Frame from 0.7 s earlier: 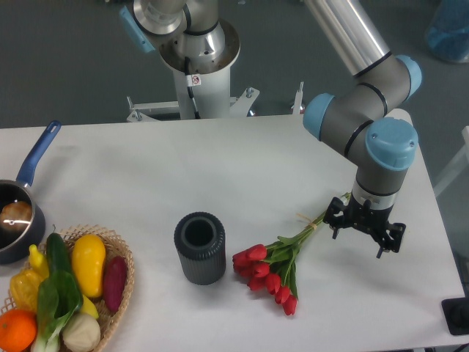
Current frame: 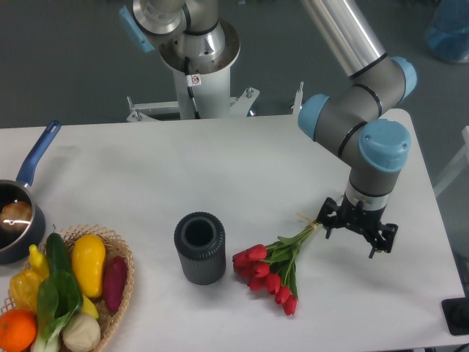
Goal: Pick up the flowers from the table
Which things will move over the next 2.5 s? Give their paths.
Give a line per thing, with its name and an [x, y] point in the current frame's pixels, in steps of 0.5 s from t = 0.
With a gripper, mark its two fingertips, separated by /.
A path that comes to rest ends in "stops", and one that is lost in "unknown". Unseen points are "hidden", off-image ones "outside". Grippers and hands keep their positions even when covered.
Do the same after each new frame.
red tulip bouquet: [282, 261] [282, 261] [282, 261] [283, 266] [286, 279] [313, 285]
gripper: [372, 254]/[332, 237] [334, 254]/[298, 234] [310, 257]/[278, 233] [298, 269]/[276, 252] [292, 265]/[292, 265] [322, 266]/[322, 266]

